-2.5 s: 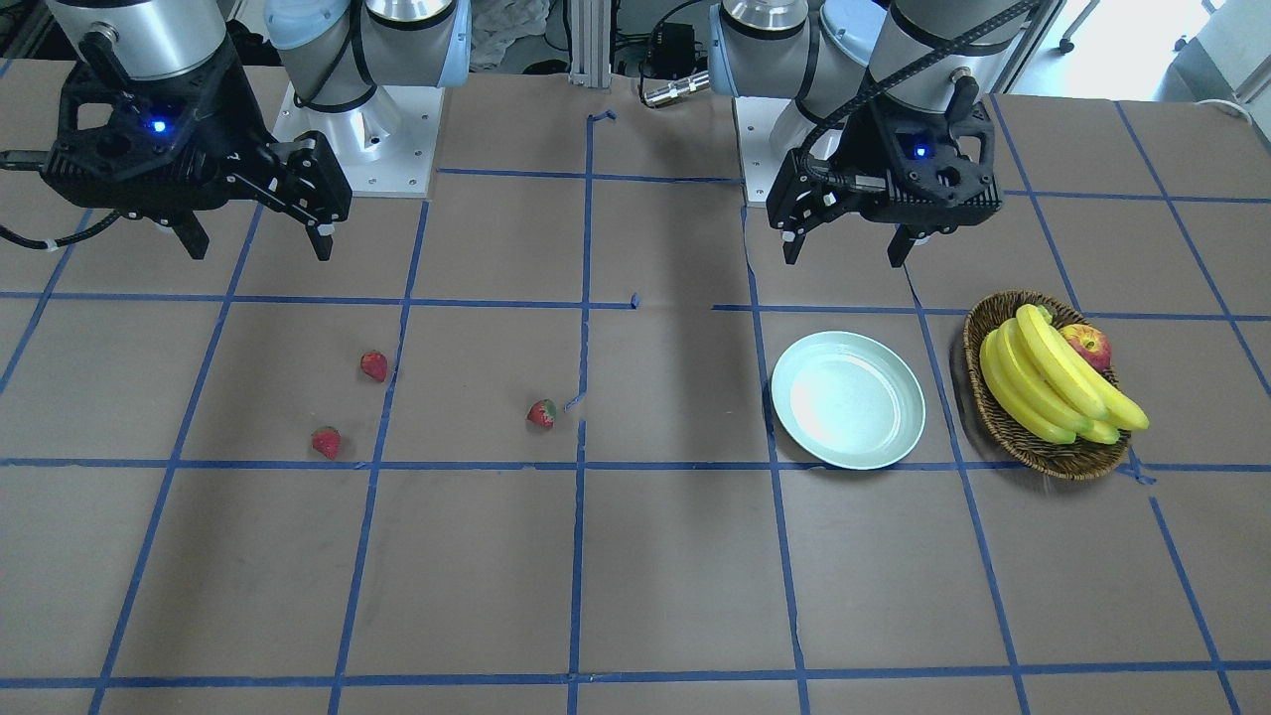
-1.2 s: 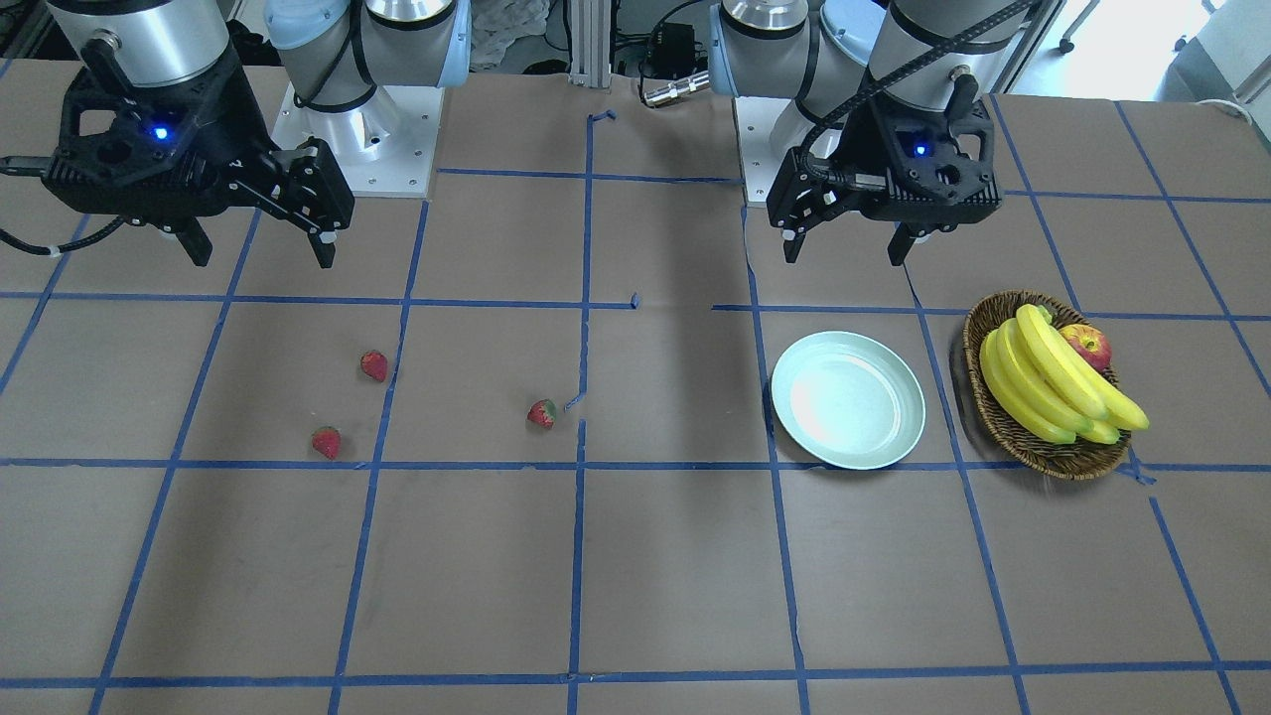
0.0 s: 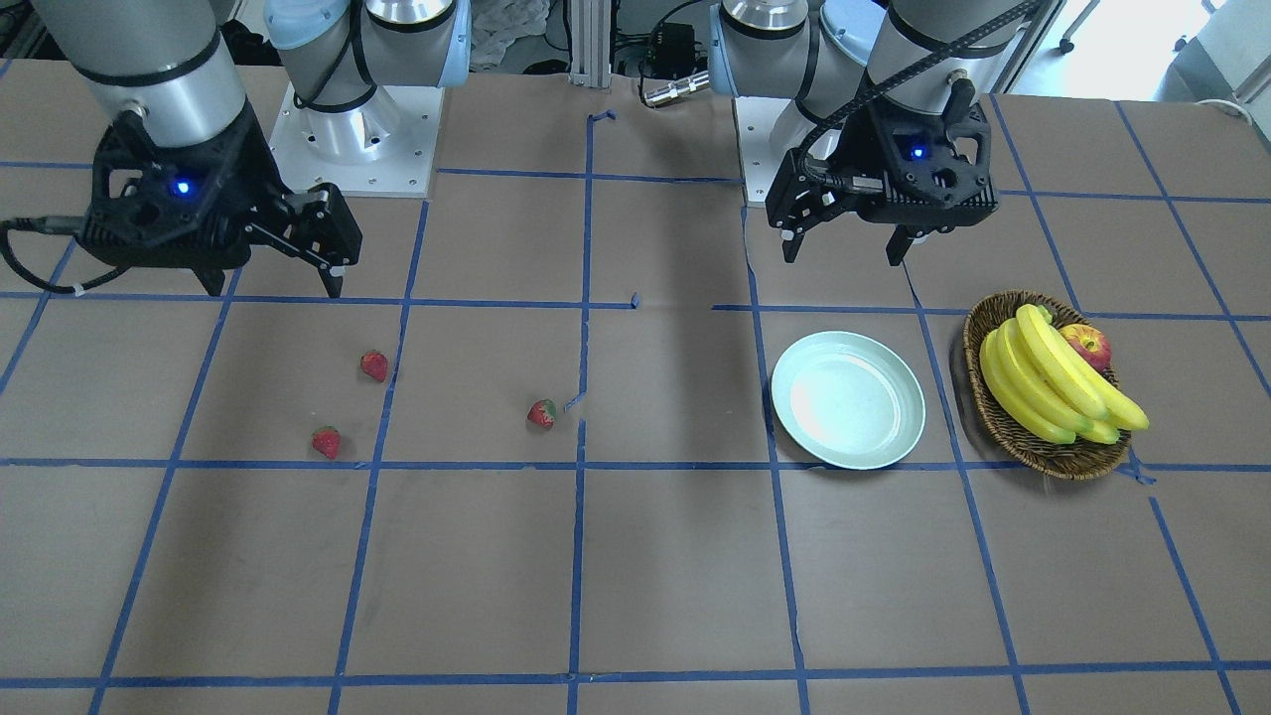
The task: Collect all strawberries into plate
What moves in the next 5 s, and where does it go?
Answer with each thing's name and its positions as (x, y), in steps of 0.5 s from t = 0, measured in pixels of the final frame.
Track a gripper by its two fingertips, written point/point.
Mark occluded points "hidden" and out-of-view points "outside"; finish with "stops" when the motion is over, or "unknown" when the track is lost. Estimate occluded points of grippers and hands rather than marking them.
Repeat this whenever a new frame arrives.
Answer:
red strawberry: (326, 441) (326, 441) (326, 441) (326, 441) (326, 441) (351, 458) (500, 409) (624, 362) hidden hidden hidden
robot's right gripper: (344, 324)/(245, 321) (341, 374)/(259, 366) (356, 399)/(285, 393) (360, 430)/(290, 429) (349, 440)/(310, 440) (368, 459)/(343, 457) (551, 408)/(528, 403) (647, 356)/(624, 352) (657, 362)/(592, 352) (501, 392)/(430, 385) (395, 377)/(324, 375)

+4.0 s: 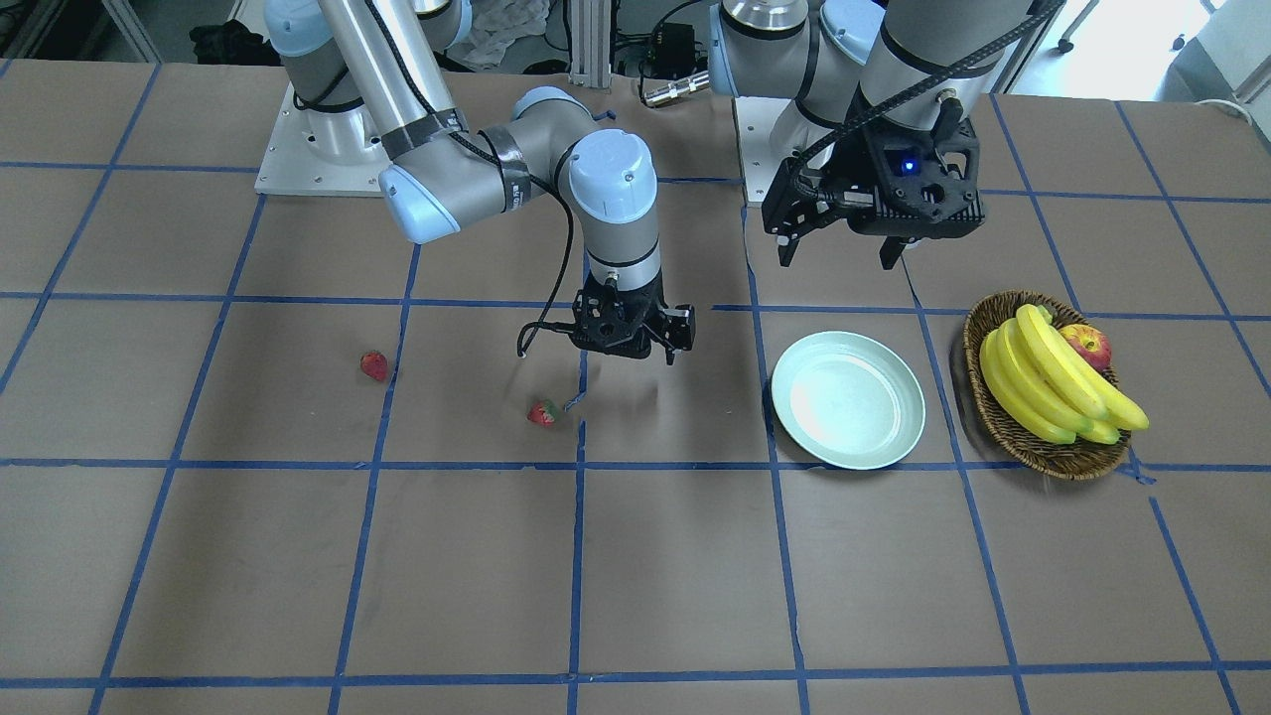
red strawberry: (373, 365) (373, 365) (373, 365) (378, 370) (398, 392) (499, 386) (601, 372) (633, 374) (664, 376) (683, 377) (683, 377)
robot's right gripper: (654, 363)/(589, 353) (495, 393)/(424, 386) (394, 376)/(324, 374) (394, 359)/(334, 358) (398, 379)/(375, 377) (508, 391)/(485, 387) (651, 369)/(628, 364) (681, 367)/(657, 362) (659, 375)/(594, 359) (566, 396)/(498, 383) (561, 411)/(494, 401)

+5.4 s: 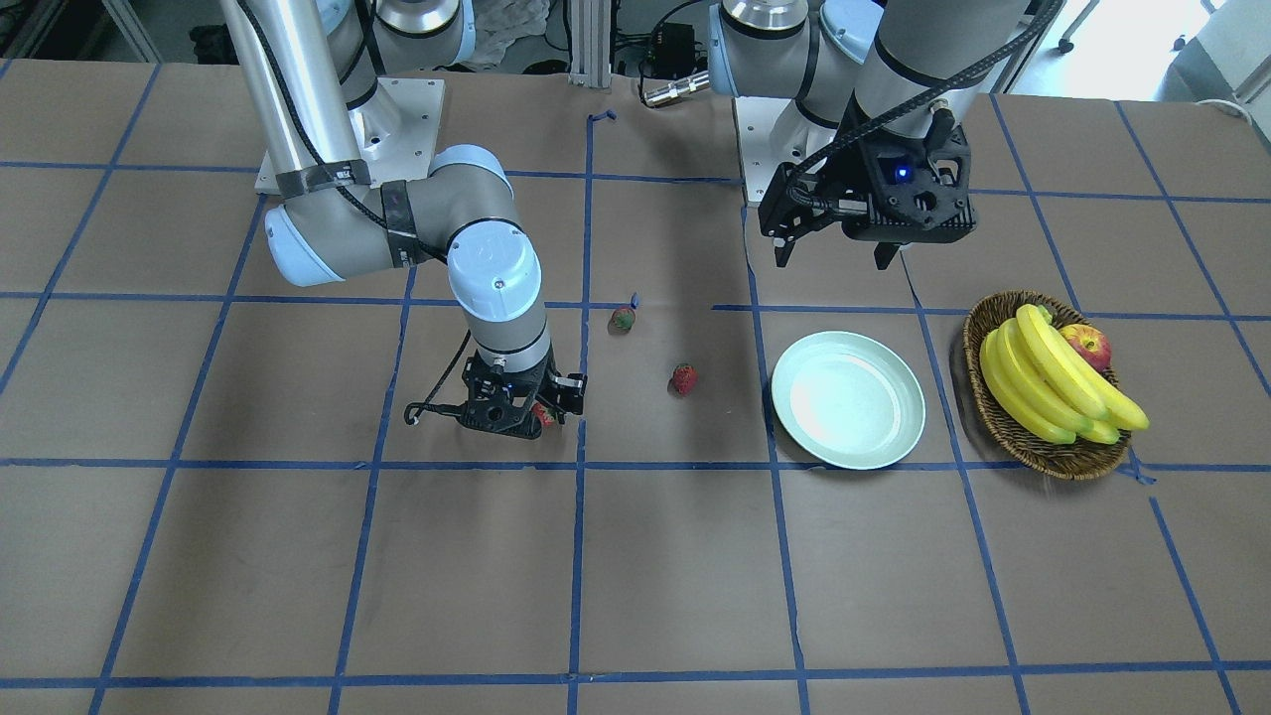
red strawberry: (542, 413) (583, 406) (623, 399) (632, 393) stops
robot's left gripper: (874, 262)/(784, 261) (873, 262)/(784, 261) (873, 260)/(783, 259) (874, 260)/(784, 259) (875, 261)/(784, 259) (876, 261)/(785, 260) (875, 261)/(785, 259) (875, 261)/(785, 260) (874, 260)/(784, 259) (848, 284)/(763, 285) (763, 331)/(690, 334)
robot's right gripper: (563, 414)/(506, 404) (562, 412)/(537, 408) (632, 401)/(608, 395) (651, 386)/(622, 379) (572, 372)/(502, 362) (393, 339)/(305, 331) (304, 282)/(197, 273) (304, 258)/(195, 250) stops

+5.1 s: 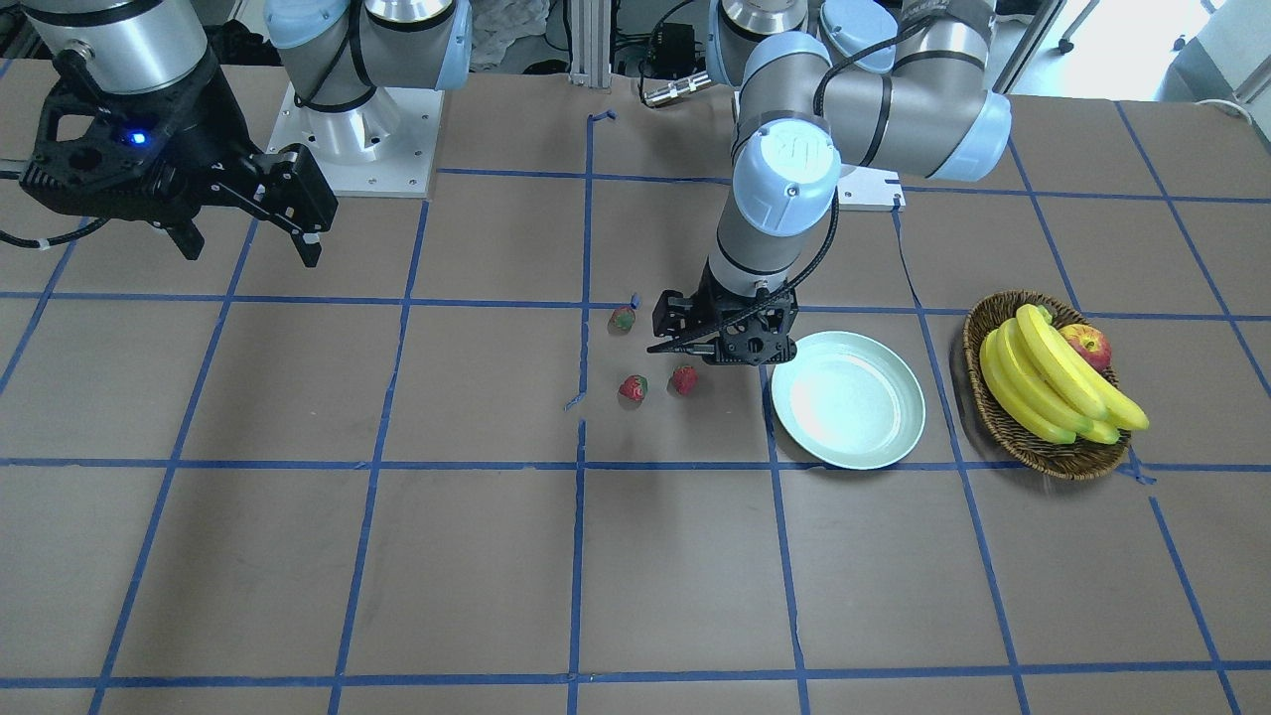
red strawberry: (683, 377) (683, 377) (683, 377) (707, 379) (735, 381) hidden hidden (894, 387) stops
robot's left gripper: (748, 340)/(678, 342) (718, 356)/(659, 356) (706, 369)/(663, 369) (703, 383)/(681, 381) (797, 365)/(774, 365) (852, 346)/(820, 349) (813, 359)/(746, 369) (685, 376)/(625, 394) (651, 386)/(615, 396) (670, 392)/(644, 397) (809, 387)/(783, 390)

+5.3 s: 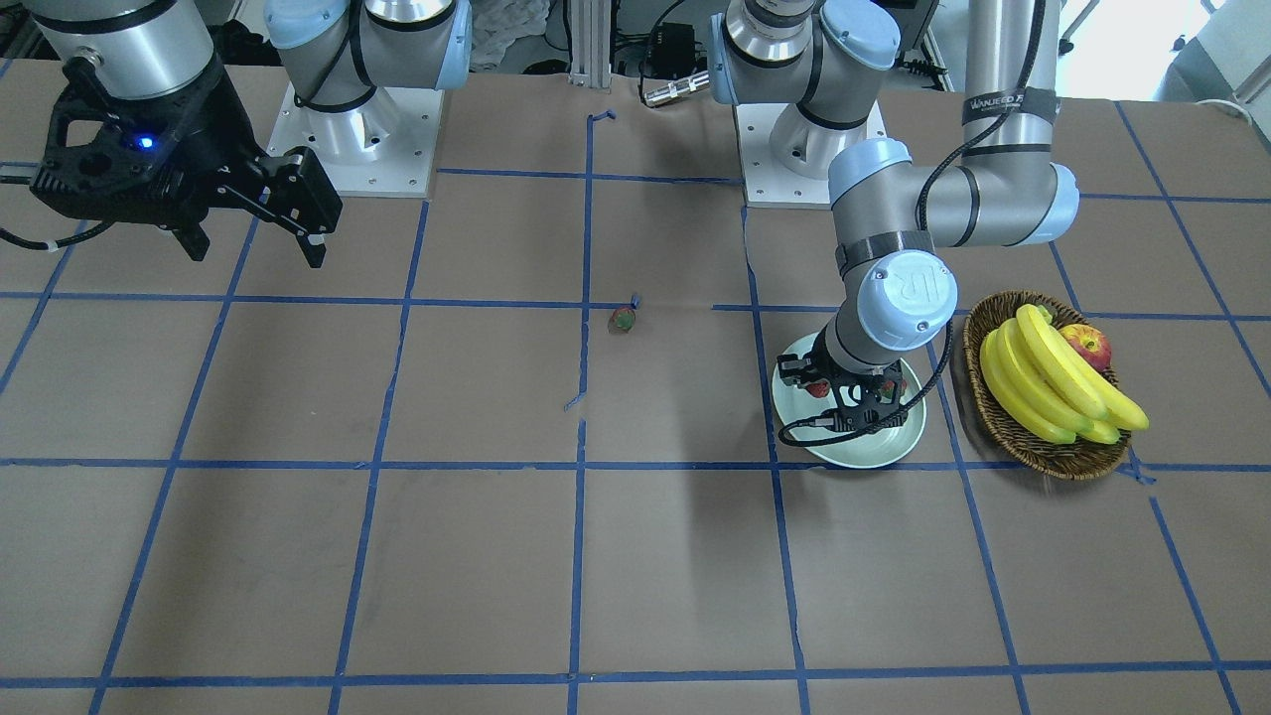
red strawberry: (622, 318) (622, 318) hidden hidden hidden hidden hidden hidden hidden (804, 373) (804, 373)
red strawberry: (818, 385) hidden hidden (794, 395) stops
robot's left gripper: (832, 376)/(802, 380) (769, 364)/(710, 377) (662, 324)/(603, 333) (645, 319)/(607, 324) (641, 319)/(617, 322) (663, 333)/(641, 336) (796, 371)/(772, 373) (870, 378)/(835, 380) (900, 353)/(819, 351) (854, 276)/(764, 264) (870, 257)/(779, 253)

